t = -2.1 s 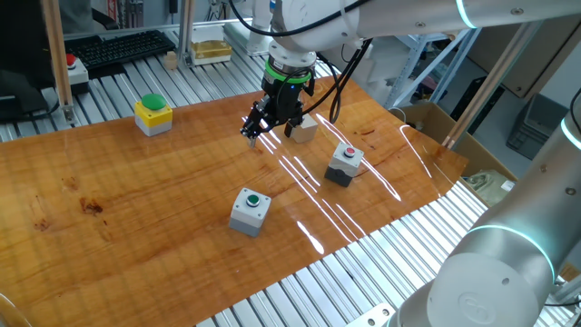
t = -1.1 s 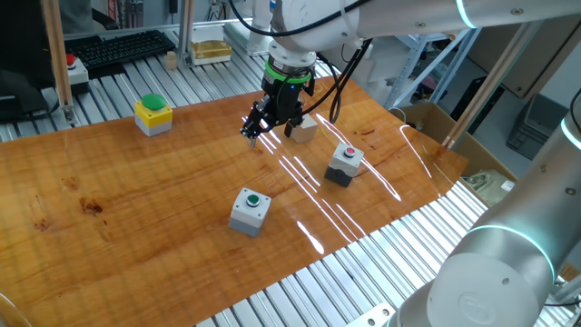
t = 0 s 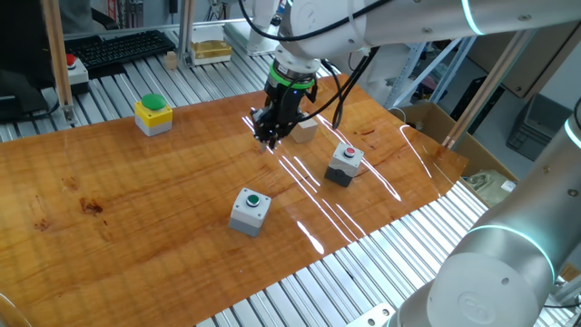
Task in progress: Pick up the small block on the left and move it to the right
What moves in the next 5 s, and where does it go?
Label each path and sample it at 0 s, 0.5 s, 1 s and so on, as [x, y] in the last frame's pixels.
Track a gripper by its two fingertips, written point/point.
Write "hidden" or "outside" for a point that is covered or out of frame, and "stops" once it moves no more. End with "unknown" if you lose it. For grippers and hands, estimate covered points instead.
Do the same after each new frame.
gripper: [260, 150]/[273, 147] [269, 150]/[269, 150] [274, 149]/[274, 149] [280, 141]/[280, 141] [278, 135]/[278, 135] [281, 133]/[281, 133] [285, 127]/[285, 127] [289, 124]/[289, 124] [292, 131]/[292, 131] stops

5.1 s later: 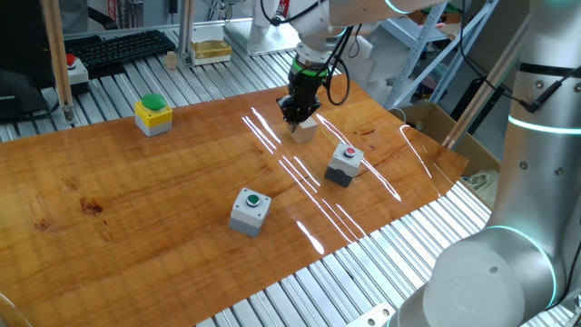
gripper: [291, 131]/[291, 131] [291, 131]/[291, 131] [292, 129]/[293, 128] [291, 120]/[306, 117] [291, 115]/[313, 110] [290, 114]/[318, 108] [292, 118]/[314, 114] [293, 122]/[314, 117] [293, 126]/[314, 122] [294, 127]/[313, 122] [293, 126]/[309, 123]

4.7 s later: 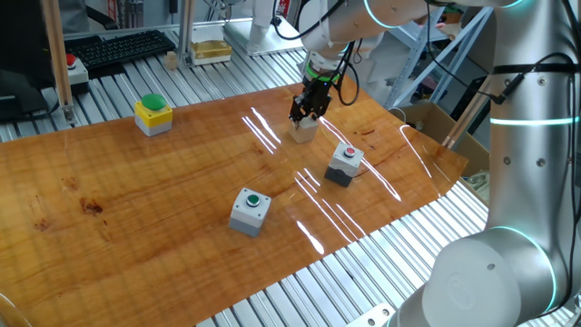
small wooden block: [303, 128] [299, 127] [287, 128] [279, 129] [277, 130] [278, 130] [264, 134] [248, 140] [230, 153] [219, 161] [216, 166]
gripper: [294, 127]/[313, 122] [293, 126]/[309, 123] [282, 125]/[299, 122] [269, 127]/[287, 125] [267, 128]/[285, 125] [268, 129]/[286, 124] [268, 130]/[283, 125] [242, 139]/[260, 134] [222, 151]/[242, 147] [210, 160]/[231, 156] [206, 164]/[227, 159]

